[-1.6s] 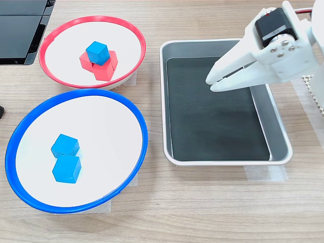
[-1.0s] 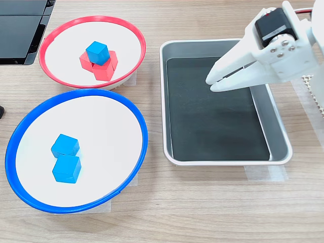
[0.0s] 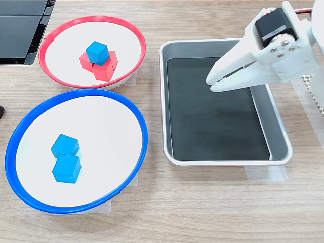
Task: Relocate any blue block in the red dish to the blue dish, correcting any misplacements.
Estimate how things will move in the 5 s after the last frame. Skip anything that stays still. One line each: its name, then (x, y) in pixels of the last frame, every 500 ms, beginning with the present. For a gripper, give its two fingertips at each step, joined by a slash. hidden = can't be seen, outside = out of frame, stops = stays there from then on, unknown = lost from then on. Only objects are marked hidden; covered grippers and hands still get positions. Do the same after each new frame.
gripper: (212, 92)/(212, 92) (212, 92)/(212, 92) (211, 92)/(211, 92) (194, 58)/(193, 57) (131, 19)/(129, 17) (123, 35)/(110, 22) (113, 45)/(99, 32) (113, 50)/(99, 37) (114, 58)/(101, 45) (113, 68)/(101, 56) (111, 71)/(100, 59)

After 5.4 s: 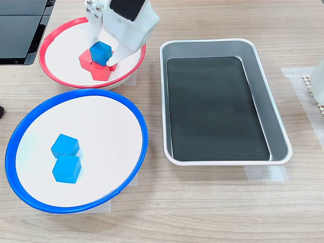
blue block: (101, 53) (101, 47) (101, 69) (102, 111) (99, 138) (93, 141) (88, 149) stops
gripper: (108, 68)/(104, 64) (110, 63)/(109, 62) (79, 66)/(79, 66) (95, 137)/(94, 136) (111, 153)/(111, 153) (99, 152)/(90, 151) (99, 146)/(84, 144) (91, 62)/(89, 61) (182, 71)/(182, 71) (199, 87)/(199, 87) (209, 92)/(208, 92)

